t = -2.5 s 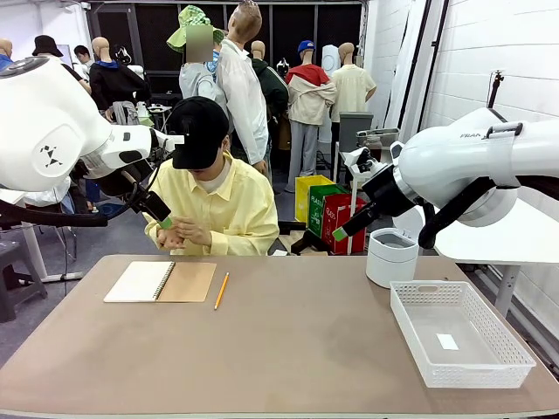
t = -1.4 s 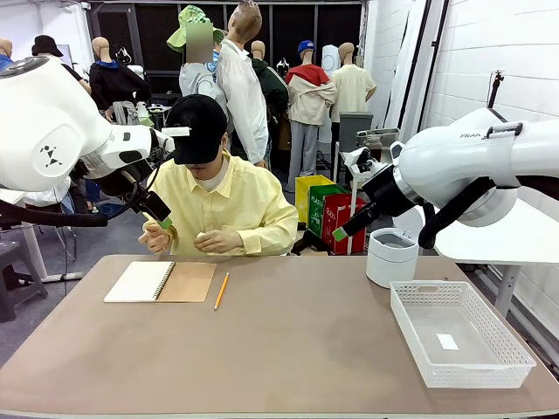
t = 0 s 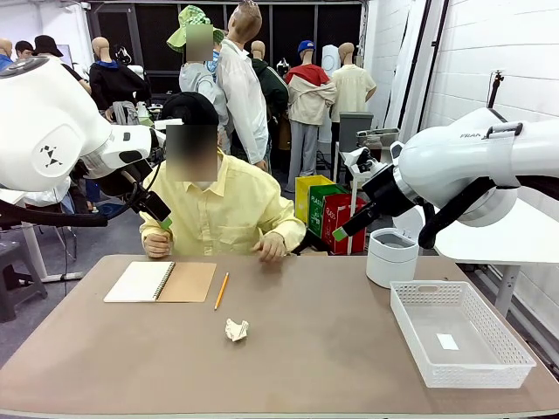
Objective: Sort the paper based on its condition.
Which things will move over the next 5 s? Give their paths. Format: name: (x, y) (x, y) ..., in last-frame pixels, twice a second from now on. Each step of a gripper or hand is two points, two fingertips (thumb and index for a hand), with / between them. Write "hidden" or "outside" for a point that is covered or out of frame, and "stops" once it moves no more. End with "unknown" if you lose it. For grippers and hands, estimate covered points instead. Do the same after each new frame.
orange pencil: (222, 291) (222, 291) (222, 291) (221, 283) (162, 237) (124, 256) (127, 264) (130, 271) stops
hand on the left: (167, 239)/(169, 245) (166, 238)/(168, 244) (172, 237)/(172, 244) (181, 240)/(176, 248) (166, 236)/(159, 244) (138, 268)/(134, 275) (142, 276)/(138, 282) (147, 284)/(143, 288) stops
hand on the right: (253, 250)/(262, 258) (259, 253)/(260, 260) (219, 264)/(236, 268) (219, 270)/(225, 275) (190, 230)/(185, 237) (164, 264)/(155, 281) (165, 264)/(153, 287) (165, 264)/(151, 292) stops
robot's right gripper: (353, 223)/(336, 236) (348, 224)/(330, 239) (312, 239)/(296, 256) (297, 254)/(283, 273) (297, 253)/(282, 272) (277, 262)/(264, 283) (253, 285)/(241, 305) (245, 292)/(234, 312) (244, 294)/(233, 314) (240, 306)/(231, 329) (239, 308)/(232, 332)

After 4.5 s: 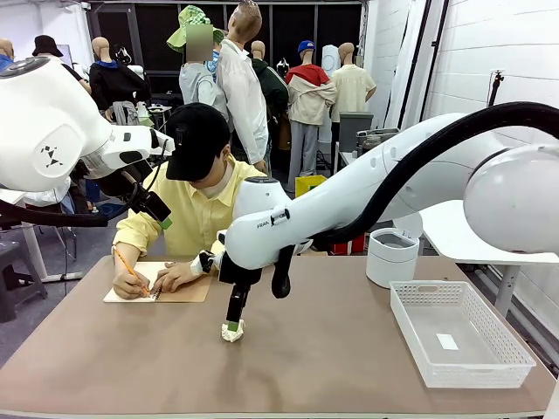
crumpled paper ball: (232, 331) (232, 331) (232, 331) (232, 331) (232, 331) (232, 331) (239, 328) (238, 326) (243, 326) (268, 302) (313, 260)
orange pencil: (132, 272) (132, 272) (131, 271) (130, 271) (129, 271) (120, 269) stops
robot's right gripper: (240, 306)/(231, 329) (239, 308)/(232, 332) (238, 309)/(232, 333) (240, 313)/(234, 336) (240, 318)/(234, 340) (240, 320)/(234, 342) (239, 323)/(234, 340) (236, 329)/(234, 335) (235, 333)/(234, 334) (254, 309)/(254, 310) (316, 261)/(315, 262)

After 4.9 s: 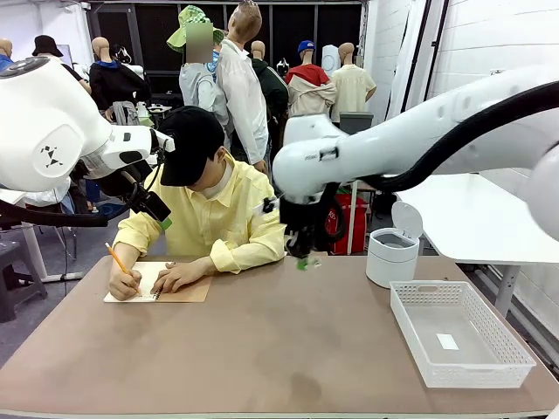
crumpled paper ball: (308, 263) (330, 251) (335, 248) (378, 223) (396, 216) (394, 217) (390, 223) (390, 228) (393, 233) (395, 234) hidden
orange pencil: (124, 270) (123, 269) (118, 271) (118, 270) (118, 270) (115, 269) (113, 268) stops
hand on the left: (140, 278)/(136, 288) (139, 278)/(135, 287) (134, 280)/(131, 288) (134, 279)/(132, 288) (134, 279)/(131, 287) (132, 278)/(129, 287) (129, 278)/(127, 287) (130, 278)/(127, 288) (128, 278)/(125, 288) stops
robot's right gripper: (305, 267)/(305, 268) (325, 255)/(324, 256) (329, 252)/(328, 253) (379, 223)/(378, 224) (391, 219)/(390, 220) (392, 219)/(392, 220) (385, 224)/(385, 226) (387, 230)/(387, 231) (392, 236)/(391, 237) (395, 235)/(393, 237) (397, 230)/(389, 242)

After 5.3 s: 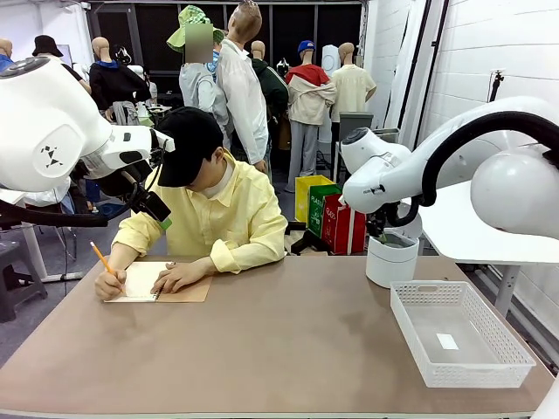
robot's right gripper: (397, 222)/(385, 240) (395, 214)/(381, 235) (395, 214)/(381, 235) (395, 214)/(381, 235) (394, 213)/(380, 234) (363, 202)/(346, 220) (346, 209)/(330, 228) (346, 212)/(331, 231) (343, 207)/(325, 224) (343, 201)/(320, 213) (330, 209)/(312, 225)

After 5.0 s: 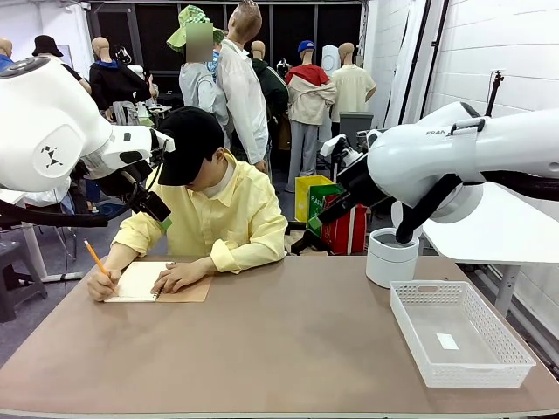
orange pencil: (101, 268) (101, 268) (98, 267) (97, 267) (97, 267) (96, 268) (114, 270) (159, 278) (205, 285) (224, 288) (224, 288)
hand on the left: (118, 278)/(114, 287) (117, 278)/(114, 287) (115, 278)/(110, 287) (115, 278)/(110, 287) (115, 278)/(109, 287) (109, 279)/(103, 286) (108, 281)/(100, 288) (122, 284)/(113, 294) (137, 286)/(126, 300) (133, 280)/(133, 294) (136, 277)/(137, 291)
hand on the right: (166, 265)/(151, 292) (166, 265)/(151, 292) (166, 265)/(151, 292) (166, 265)/(151, 292) (166, 265)/(151, 292) (166, 265)/(151, 292) (173, 268)/(161, 292) (192, 274)/(187, 289) (211, 280)/(213, 287) (213, 278)/(220, 283) (195, 274)/(197, 284)

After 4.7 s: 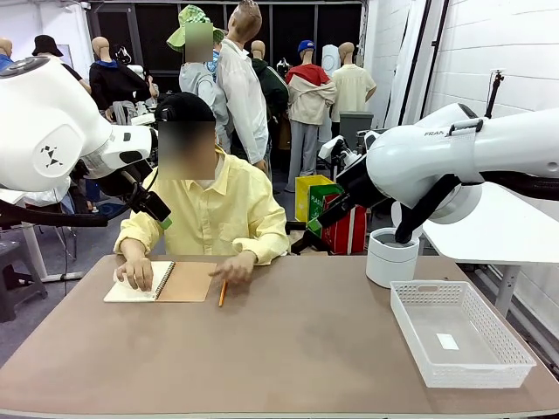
flat white notebook page: (140, 279) (141, 279) (144, 278) (154, 268) (171, 250) (186, 234) (190, 230) (190, 232) (195, 229) (205, 224) (218, 219)
hand on the left: (128, 275)/(134, 288) (141, 278)/(140, 293) (155, 278)/(147, 291) (174, 264)/(166, 274) (193, 237)/(190, 246) (199, 211)/(200, 216) (184, 214)/(181, 221) (176, 222)/(169, 230) (175, 225)/(169, 233) (166, 235)/(163, 243) (152, 250)/(148, 258)
hand on the right: (210, 274)/(218, 280) (186, 274)/(183, 287) (172, 274)/(162, 292) (172, 275)/(162, 292) (173, 274)/(164, 290) (175, 270)/(168, 285) (199, 240)/(188, 255) (215, 230)/(204, 240) (219, 237)/(211, 243) (229, 232)/(220, 238) (239, 227)/(231, 233)

